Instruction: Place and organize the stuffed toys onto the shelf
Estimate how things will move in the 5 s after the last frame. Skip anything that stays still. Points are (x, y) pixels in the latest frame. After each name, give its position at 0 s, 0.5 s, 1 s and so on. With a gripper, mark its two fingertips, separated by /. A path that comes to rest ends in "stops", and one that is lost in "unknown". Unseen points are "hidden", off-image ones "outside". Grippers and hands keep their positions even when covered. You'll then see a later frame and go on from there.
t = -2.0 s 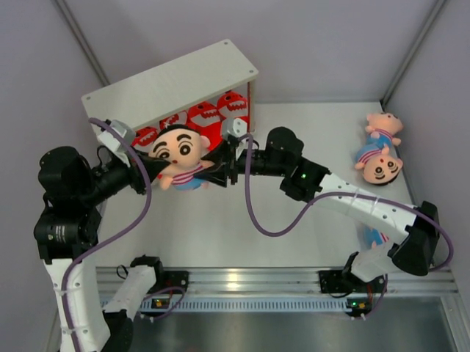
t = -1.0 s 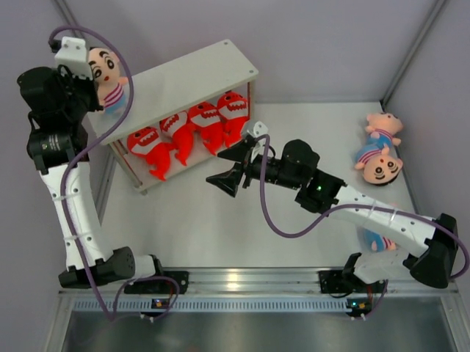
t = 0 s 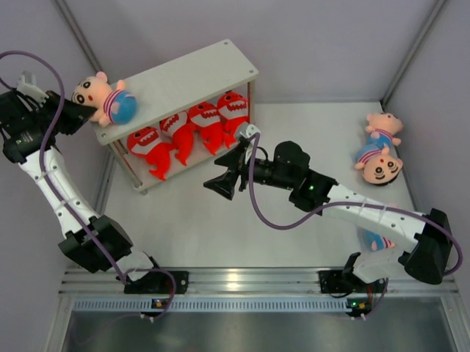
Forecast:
boy doll in striped shirt: (104, 99) (109, 98) (116, 95) (120, 94) stops
boy doll in striped shirt: (379, 164) (379, 164) (379, 164) (379, 164) (379, 164) (377, 161) (364, 146) (294, 143) (224, 162) (206, 166) (201, 163)
robot's left gripper: (95, 110)/(96, 109) (86, 117)/(98, 106) (75, 110)/(93, 99) (71, 107)/(91, 97) (71, 115)/(96, 107) (71, 119)/(98, 112) (81, 117)/(105, 112) (119, 114)/(139, 117) (184, 149)/(200, 168) (185, 155)/(199, 173) (194, 165)/(194, 165)
robot's right gripper: (204, 183)/(214, 162) (202, 184)/(213, 164) (203, 183)/(213, 163) (250, 151)/(268, 144) (376, 158)/(395, 174) (383, 168)/(395, 184) (387, 162)/(387, 162) (301, 142)/(301, 142) (237, 152)/(237, 152) (211, 160)/(211, 159) (207, 164)/(211, 148)

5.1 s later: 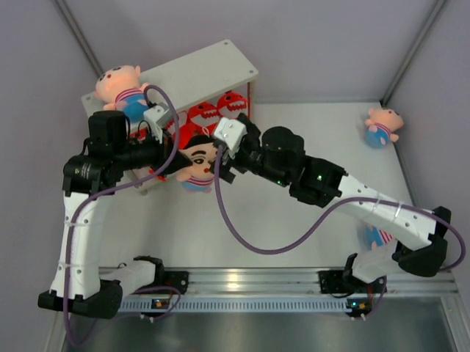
boy doll in striped shirt: (200, 162) (197, 130) (192, 117) (191, 102) (205, 53) (227, 47) (224, 49) (220, 50) stops
robot's left gripper: (191, 161)/(191, 161) (181, 124)/(181, 124) (178, 119)/(178, 119) (174, 115)/(177, 115) (145, 103)/(172, 106) (127, 108)/(159, 113) (129, 111)/(161, 116) (131, 113)/(162, 117) (130, 116)/(161, 121) (123, 123)/(156, 130) (118, 122)/(152, 129)
robot's right gripper: (209, 159)/(226, 129) (212, 162)/(238, 146) (183, 148)/(210, 131) (197, 127)/(198, 127) (210, 66)/(210, 66) (234, 67)/(235, 67) (224, 69)/(239, 66) (219, 66)/(242, 61) (255, 77)/(280, 74) (373, 133)/(392, 146) (372, 126)/(390, 138)

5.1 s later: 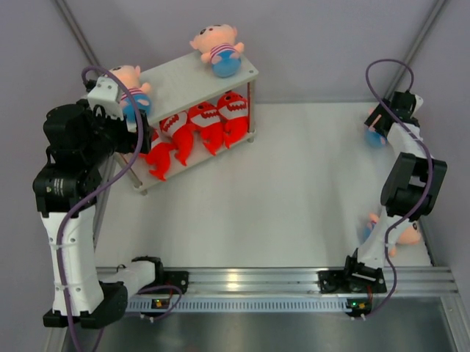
boy doll in striped shirt: (383, 127) (384, 128) (383, 127) (379, 124) (381, 125) (381, 125) (351, 108) (282, 69) (212, 30) (181, 66) (181, 57)
robot's left gripper: (118, 122)/(152, 128) (109, 116)/(145, 122) (109, 116)/(145, 122) (108, 116)/(144, 122) (108, 115)/(144, 122) (107, 115)/(143, 121) (106, 114)/(142, 120) (107, 125)/(143, 131) (96, 147)/(134, 152) stops
robot's right gripper: (372, 125)/(390, 137) (369, 127)/(385, 138) (375, 126)/(395, 136) (369, 128)/(388, 134) (361, 132)/(381, 130) (363, 133)/(378, 130) (373, 131)/(374, 131) (386, 60)/(387, 60) (249, 34)/(250, 33) (196, 82)/(196, 81) (194, 79)/(195, 71)

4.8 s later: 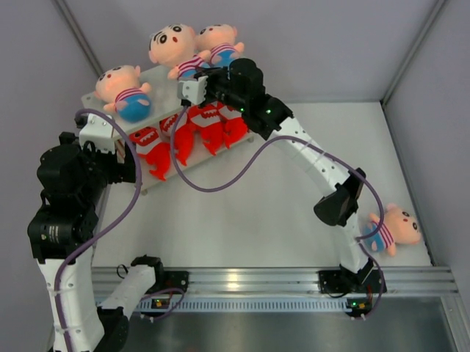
boy doll in striped shirt: (180, 54) (184, 63) stops
boy doll in striped shirt: (393, 230) (393, 230) (393, 230) (393, 230) (393, 230) (393, 230) (374, 203) (265, 183) (218, 210) (214, 185) (201, 108)
robot's left gripper: (94, 149)/(132, 154) (94, 149)/(132, 155) (96, 150)/(134, 156) (113, 151)/(148, 160) (124, 150)/(158, 163) (123, 150)/(156, 163) (117, 147)/(152, 160) (110, 146)/(146, 158) (108, 146)/(145, 158) (98, 146)/(136, 155) (89, 127)/(129, 138)
robot's right gripper: (194, 74)/(195, 70) (193, 81)/(195, 67) (190, 98)/(201, 61) (311, 164)/(341, 165) (371, 212)/(389, 237) (374, 220)/(381, 247) (379, 222)/(379, 223) (269, 188)/(270, 188) (227, 224)/(236, 218) (236, 222)/(237, 222) (211, 152)/(212, 152)

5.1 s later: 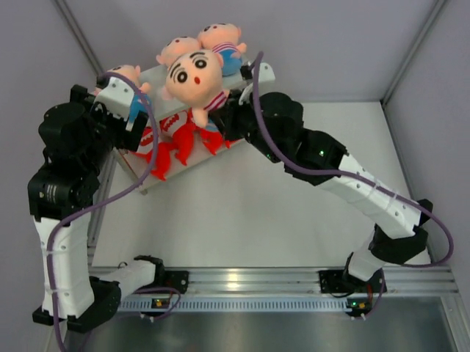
boy doll in striped shirt: (123, 93) (123, 93) (122, 93) (115, 97) (105, 103) (109, 101) stops
boy doll in striped shirt: (198, 87) (212, 65) (221, 76) (213, 78) (199, 78) (182, 75) (174, 81) (174, 77) (168, 77) (157, 84) (152, 86)
robot's left gripper: (98, 106)/(136, 122) (122, 90)/(151, 108) (127, 94)/(144, 106) (131, 104)/(131, 104) (111, 113)/(111, 113) (119, 109)/(120, 110) (108, 102)/(133, 118) (121, 102)/(148, 126) (144, 109)/(166, 139) (151, 115)/(163, 133) (153, 118)/(158, 125)
robot's right gripper: (211, 114)/(212, 114) (218, 105)/(219, 105) (228, 100)/(229, 100) (226, 102)/(227, 102) (206, 103)/(207, 103) (189, 101)/(190, 101) (180, 102)/(181, 102) (180, 102)/(181, 103) (173, 103)/(174, 103) (159, 113)/(160, 113) (159, 113)/(160, 113)

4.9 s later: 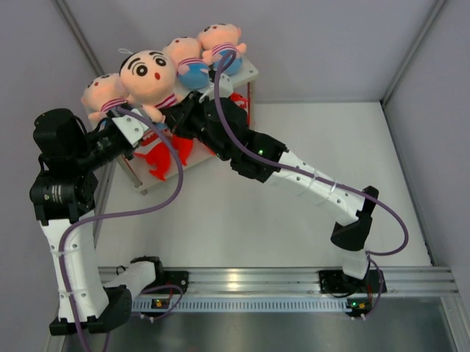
boy doll in striped shirt: (184, 63) (184, 63) (184, 63) (184, 63) (184, 56) (184, 55) (183, 54) stops
boy doll in striped shirt: (151, 87) (155, 86) (150, 87) (164, 93) (161, 80) (151, 78) (152, 77) (150, 82) (150, 84) stops
robot's left gripper: (156, 121)/(156, 121) (150, 113)/(165, 135) (154, 123)/(154, 123) (156, 116)/(156, 116) (151, 88)/(151, 88) (135, 86)/(135, 86) (142, 84)/(142, 84) (137, 86)/(153, 93) (135, 83)/(158, 95) (135, 60)/(161, 72) (183, 60)/(205, 80)
robot's right gripper: (159, 113)/(160, 114) (158, 113)/(158, 113) (152, 116)/(152, 117) (161, 120)/(173, 122) (217, 106)/(230, 109) (220, 109)/(234, 112) (233, 111)/(246, 114) (235, 111)/(248, 115) (225, 98)/(242, 101) (213, 107)/(231, 101) (244, 118)/(261, 114)

